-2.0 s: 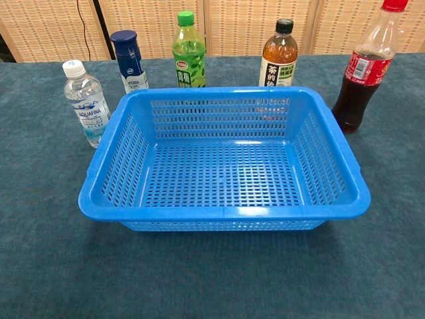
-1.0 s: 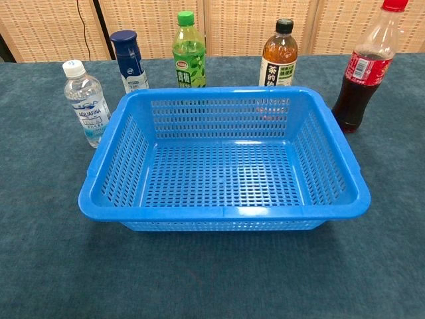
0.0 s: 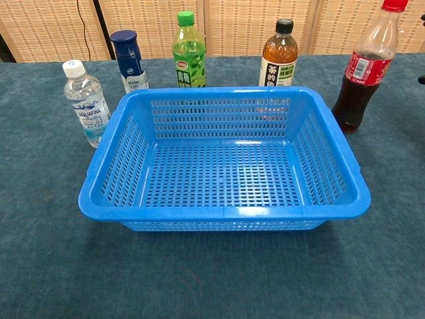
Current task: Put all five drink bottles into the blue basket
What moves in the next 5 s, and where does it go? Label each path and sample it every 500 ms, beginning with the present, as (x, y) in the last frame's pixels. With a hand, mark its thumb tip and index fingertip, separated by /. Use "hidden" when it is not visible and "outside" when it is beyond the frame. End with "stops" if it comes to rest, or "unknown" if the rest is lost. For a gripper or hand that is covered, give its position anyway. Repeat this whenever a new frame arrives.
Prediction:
cola bottle with red cap: (367, 70) (366, 69) (367, 68) (378, 47) (353, 16) (283, 51) (274, 118) (308, 144) (325, 154) (325, 150) (325, 150)
right robot hand: (419, 80)/(422, 17) (369, 79)/(374, 26) (347, 72)/(353, 34) (361, 37)/(368, 27) (382, 0)/(388, 0) outside (246, 141)/(229, 103) (287, 172)/(241, 108) (320, 164)/(259, 60) (335, 140)/(278, 14) outside

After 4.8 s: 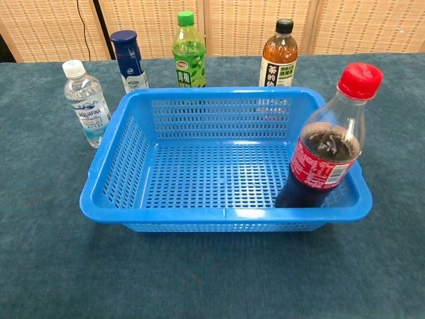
amber tea bottle with black cap: (278, 72) (278, 72) (278, 72) (278, 72) (275, 71) (283, 33) (286, 15) (290, 59) (292, 104) (288, 136) (286, 138)
right robot hand: outside outside (306, 64)/(297, 14) (272, 68)/(269, 22) (259, 67)/(261, 43) (266, 34)/(268, 13) outside outside (291, 100)/(265, 66) (318, 91)/(269, 21) outside

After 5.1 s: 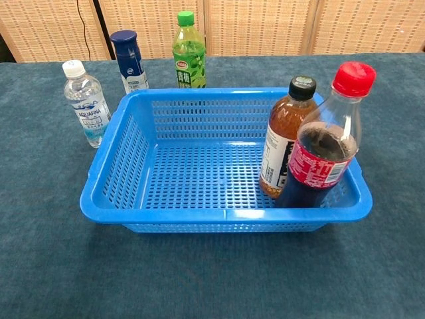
clear water bottle with white cap: (88, 105) (88, 105) (89, 105) (92, 102) (94, 94) (67, 56) (129, 85) (181, 129) (193, 163) (187, 176) (187, 176)
left robot hand: outside (1, 103)/(5, 31) (62, 118)/(66, 60) (88, 112)/(92, 69) (88, 100)/(92, 66) (56, 64)/(56, 23) (112, 96)/(139, 50) (163, 139)/(200, 95) (176, 179)/(215, 119) (157, 184)/(199, 95) (43, 51)/(28, 11)

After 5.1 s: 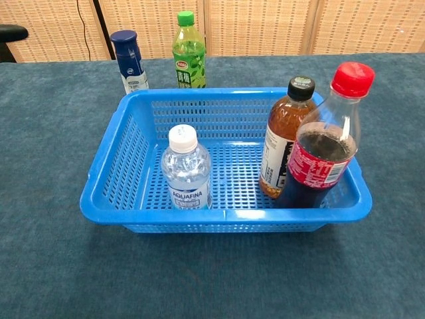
navy and white yogurt bottle: (132, 70) (132, 70) (132, 70) (132, 70) (135, 69) (128, 44) (140, 32) (174, 76) (197, 111) (199, 122) (197, 123)
left robot hand: (27, 33)/(3, 0) (46, 57)/(28, 4) (98, 77)/(87, 29) (135, 88)/(130, 45) (145, 79)/(148, 60) (137, 46)/(147, 39) (147, 31)/(164, 27) (185, 89)/(203, 85) (209, 127)/(232, 104) (189, 110)/(212, 48) (143, 53)/(144, 0)

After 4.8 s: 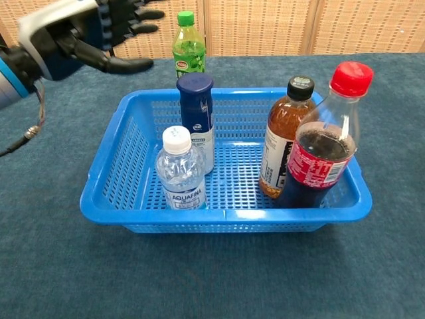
green tea bottle with green cap: (190, 63) (190, 63) (190, 63) (187, 61) (185, 52) (179, 26) (139, 9) (140, 37) (149, 72) (158, 100) (158, 108)
left robot hand: (152, 63)/(166, 0) (132, 42)/(120, 0) (168, 56)/(154, 16) (189, 60)/(181, 29) (187, 46)/(185, 25) (178, 11)/(176, 4) outside outside (143, 62)/(169, 30) (152, 97)/(178, 63) (133, 74)/(151, 26)

